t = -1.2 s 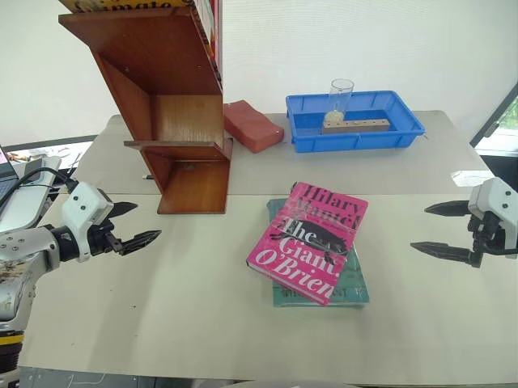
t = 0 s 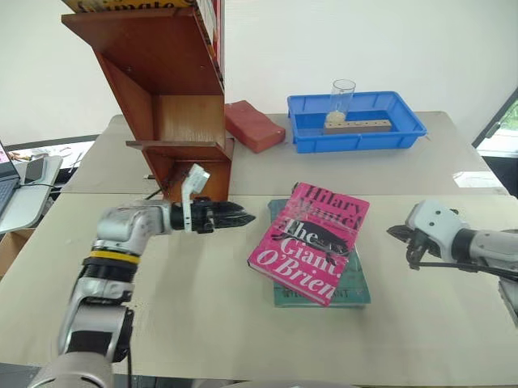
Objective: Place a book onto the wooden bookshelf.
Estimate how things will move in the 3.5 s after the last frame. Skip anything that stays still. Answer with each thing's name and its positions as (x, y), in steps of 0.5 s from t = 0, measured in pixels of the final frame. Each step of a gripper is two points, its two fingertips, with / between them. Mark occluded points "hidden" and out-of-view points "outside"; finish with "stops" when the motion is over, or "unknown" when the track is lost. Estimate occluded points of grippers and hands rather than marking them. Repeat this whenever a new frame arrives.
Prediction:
pink book: (308, 241) (300, 235) (290, 229) (278, 205) (235, 167) (192, 130) (179, 129) (176, 129)
left gripper: (244, 209)/(255, 217) (262, 213)/(264, 219) (265, 211)/(264, 220) (263, 193)/(260, 203) (229, 157)/(227, 170) (195, 121)/(195, 136) (175, 114)/(179, 154) (135, 129)/(154, 173)
right gripper: (388, 230)/(387, 232) (370, 226)/(369, 228) (358, 225)/(358, 227) (372, 217)/(372, 219) (361, 188)/(360, 191) (349, 160)/(348, 163) (348, 154)/(347, 157) (351, 147)/(350, 151)

